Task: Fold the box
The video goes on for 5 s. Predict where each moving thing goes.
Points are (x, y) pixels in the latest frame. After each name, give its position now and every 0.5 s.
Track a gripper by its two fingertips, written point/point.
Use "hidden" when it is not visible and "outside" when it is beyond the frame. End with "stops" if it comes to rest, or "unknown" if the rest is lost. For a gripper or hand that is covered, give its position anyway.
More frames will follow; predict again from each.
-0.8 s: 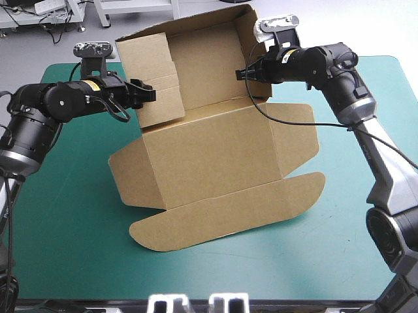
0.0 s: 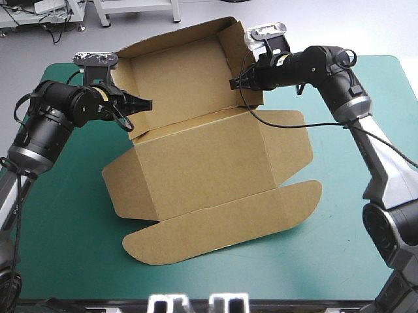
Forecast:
brown cardboard box: (206, 145) (229, 164) (237, 183) (233, 190) (229, 192) (227, 192) (229, 192) (248, 192) (268, 193) (318, 177) (353, 168)
left gripper: (152, 105)/(132, 102) (172, 118)/(149, 118) (193, 128)/(170, 130) (201, 129)/(176, 131) (204, 129)/(188, 134) (164, 126)/(150, 110) (109, 146)/(96, 104) (118, 183)/(105, 151) (127, 221)/(114, 197) (131, 230)/(118, 209) (134, 226)/(121, 204)
right gripper: (230, 84)/(251, 85) (244, 99)/(266, 100) (252, 118)/(277, 121) (255, 127)/(280, 133) (252, 131)/(269, 140) (260, 122)/(273, 132) (267, 112)/(280, 122) (271, 115)/(290, 123) (276, 118)/(300, 124) (335, 108)/(361, 116) (385, 103)/(409, 112)

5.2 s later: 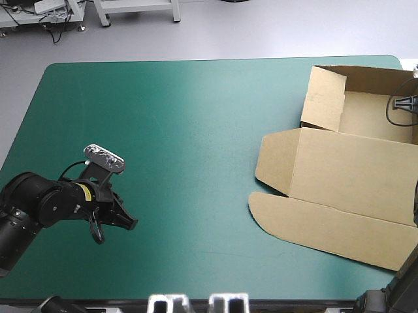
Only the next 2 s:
right gripper: (393, 104)/(417, 112) (398, 97)/(406, 108) (372, 55)/(372, 66) (308, 88)/(322, 91) (293, 152)/(310, 150)

